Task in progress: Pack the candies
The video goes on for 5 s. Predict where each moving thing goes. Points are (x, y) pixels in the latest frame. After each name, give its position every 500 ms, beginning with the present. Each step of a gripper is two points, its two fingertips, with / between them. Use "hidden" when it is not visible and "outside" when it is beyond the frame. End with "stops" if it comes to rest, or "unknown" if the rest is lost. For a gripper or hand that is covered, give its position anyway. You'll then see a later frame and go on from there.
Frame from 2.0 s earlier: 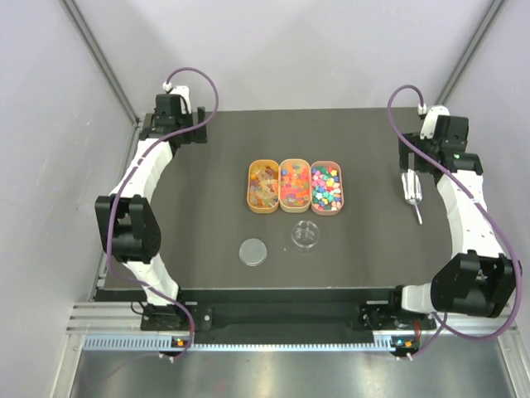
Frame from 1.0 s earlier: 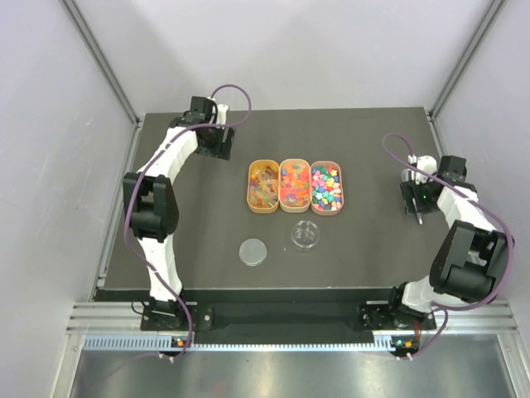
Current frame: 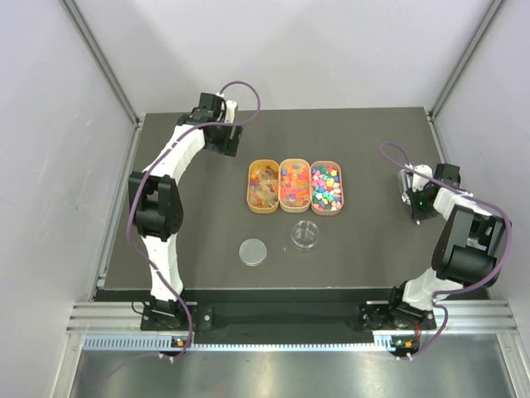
metal scoop: (410, 192) (374, 142) (326, 138) (312, 137) (303, 142) (303, 142) (299, 133) (296, 124) (292, 124) (289, 130) (278, 131)
robot's left gripper: (214, 150)/(235, 155) (239, 125)/(254, 129) (274, 101)/(281, 102) (286, 127)/(292, 127) (279, 127)/(286, 129) (279, 123)/(285, 125) (284, 126)/(284, 127) (276, 113)/(276, 113) (272, 116)/(272, 116) (269, 126)/(269, 126) (259, 127)/(259, 127)
robot's right gripper: (415, 217)/(417, 217) (406, 162)/(407, 161) (350, 164)/(350, 163) (331, 153)/(331, 152) (331, 161)/(331, 160) (330, 157)/(331, 156) (327, 149)/(327, 148) (323, 137)/(323, 136) (320, 134)/(320, 133) (317, 135)/(317, 134) (319, 147)/(334, 121)

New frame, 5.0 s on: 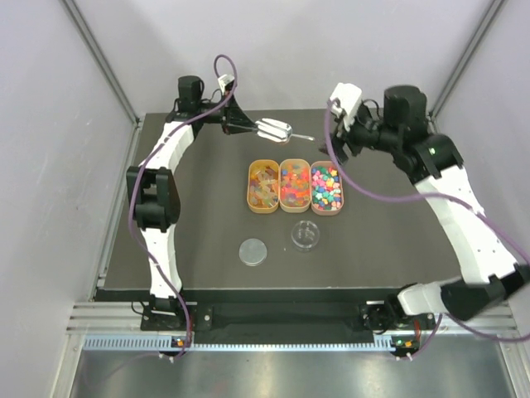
metal scoop: (278, 131) (280, 138) (280, 138) (280, 138) (280, 135) (292, 144) (326, 130) (349, 149) (361, 172) (370, 179) (370, 192)
orange tray of pale gummies: (263, 187) (263, 187) (263, 187) (263, 187) (263, 187) (263, 187) (263, 187) (263, 187) (263, 187) (265, 187) (278, 189)
peach tray of orange and red candies: (295, 186) (295, 186) (295, 186) (295, 186) (295, 186) (295, 186) (295, 186) (295, 186) (295, 186) (296, 186) (309, 186)
pink tray of multicolored star candies: (326, 188) (326, 188) (326, 188) (326, 188) (326, 188) (326, 188) (326, 188) (326, 188) (326, 188) (328, 188) (340, 187)
robot's left gripper: (259, 127)/(259, 127) (260, 134)/(260, 134) (259, 134)/(259, 134) (259, 135)/(259, 135) (259, 134)/(259, 134) (255, 131)/(253, 117) (257, 85)/(255, 81) (232, 143)/(234, 143) (231, 174)/(231, 174) (248, 190)/(248, 190) (260, 197)/(260, 197)
robot's right gripper: (319, 147)/(334, 121) (301, 148)/(312, 126) (300, 146)/(308, 126) (296, 146)/(302, 132) (295, 138)/(296, 136) (304, 145)/(305, 143) (342, 146)/(343, 144) (366, 155)/(368, 153) (372, 176)/(374, 176) (380, 183)/(382, 183) (378, 194)/(380, 194)

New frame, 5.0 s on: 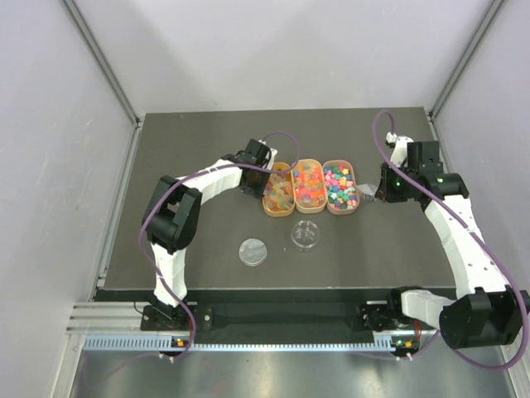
metal scoop: (370, 192) (371, 197) (372, 203) (367, 197) (367, 196) (369, 204) (366, 203) (363, 200) (359, 200) (357, 199) (354, 196)
orange tray of pale gummies: (278, 189) (290, 188) stops
peach tray of orange and red candies: (309, 186) (322, 185) stops
pink tray of multicolored star candies: (340, 187) (353, 187) stops
robot's left gripper: (260, 197)/(260, 197) (273, 192)/(273, 192) (269, 190)/(269, 190) (247, 170)/(254, 173) (246, 159)/(253, 161) (246, 159)/(252, 162) (245, 159)/(251, 161) (242, 159)/(249, 161) (241, 161)/(247, 163) stops
robot's right gripper: (378, 194)/(380, 194) (382, 200)/(384, 199) (379, 201)/(381, 201) (374, 195)/(376, 195) (375, 195)/(377, 194) (375, 203)/(377, 203) (374, 203)/(376, 202) (371, 197)/(373, 197) (369, 205)/(371, 205) (364, 205)/(366, 205) (360, 202)/(362, 202)

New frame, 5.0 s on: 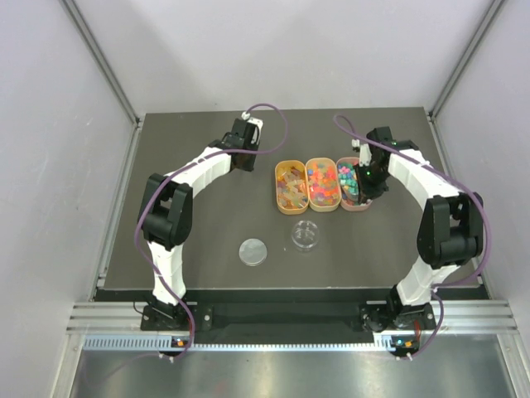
metal scoop: (354, 196) (353, 193) (351, 189) (351, 185) (350, 179) (350, 174) (352, 170) (344, 174) (332, 213) (326, 230) (324, 229)
robot's left gripper: (242, 164)/(248, 166) (241, 166)/(247, 168) (240, 168)/(246, 170) (241, 168)/(247, 169) (241, 168)/(247, 169) (240, 163)/(246, 166) (239, 158)/(245, 161) (231, 148)/(245, 154) (204, 138)/(224, 143) (201, 144)/(220, 148) (203, 154)/(223, 157)
robot's right gripper: (360, 202)/(362, 202) (356, 205)/(358, 205) (355, 199)/(356, 199) (354, 197)/(355, 197) (354, 197)/(355, 197) (356, 199)/(358, 199) (359, 192)/(361, 192) (357, 193)/(358, 191) (352, 228)/(352, 225) (354, 234)/(354, 232) (353, 227)/(353, 225)

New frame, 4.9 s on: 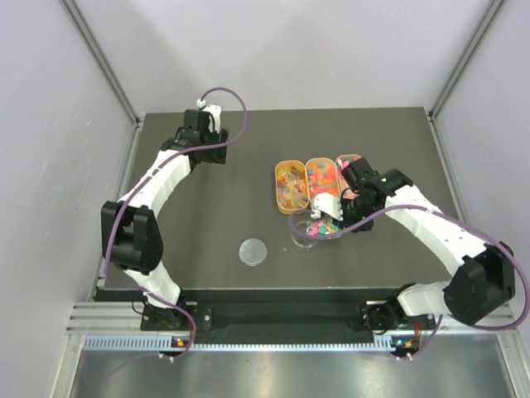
metal scoop: (324, 229) (325, 228) (328, 223) (331, 205) (336, 182) (334, 194) (342, 200) (349, 198) (350, 198) (347, 194) (342, 183)
orange tray of pale gummies: (291, 187) (291, 187) (291, 187) (291, 187) (291, 187) (292, 187) (297, 187) (308, 187) stops
peach tray of orange and red candies: (323, 185) (323, 185) (323, 185) (323, 185) (323, 185) (324, 185) (328, 185) (338, 184) stops
pink tray of multicolored star candies: (354, 181) (354, 181) (354, 181) (354, 181) (355, 181) (356, 181) (360, 181) (369, 179) stops
robot's left gripper: (203, 153)/(222, 156) (203, 155)/(222, 158) (203, 159)/(221, 161) (216, 170)/(231, 172) (244, 161)/(244, 161) (270, 189)/(270, 189) (280, 190)/(280, 190) (292, 187)/(292, 187) (276, 184)/(283, 187) (270, 177)/(277, 180) (259, 173)/(267, 175)
robot's right gripper: (353, 230)/(353, 228) (356, 225)/(356, 223) (356, 220)/(356, 218) (356, 217)/(357, 216) (351, 195)/(353, 194) (345, 205)/(347, 205) (353, 210)/(355, 210) (359, 209)/(361, 209) (363, 209)/(364, 209) (359, 202)/(360, 202) (354, 195)/(356, 195)

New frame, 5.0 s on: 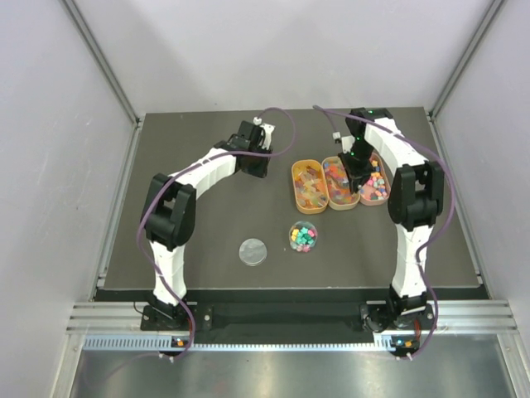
metal scoop: (341, 182) (339, 179) (339, 179) (338, 177) (337, 177) (336, 172) (337, 158) (332, 193) (325, 225) (323, 229) (323, 232)
robot's left gripper: (259, 172)/(266, 175) (256, 171)/(264, 174) (255, 171)/(262, 173) (254, 172)/(261, 174) (251, 169)/(258, 172) (249, 160)/(256, 163) (246, 152)/(253, 156) (224, 132)/(224, 132) (220, 151)/(220, 151) (216, 157)/(216, 157) (215, 157)/(215, 157)
robot's right gripper: (353, 193)/(355, 193) (350, 196)/(352, 196) (351, 199)/(353, 199) (351, 204)/(353, 204) (350, 203)/(352, 203) (349, 204)/(350, 203) (353, 192)/(355, 191) (367, 207)/(367, 205) (358, 224)/(357, 222) (360, 218)/(359, 217) (361, 219)/(360, 217)

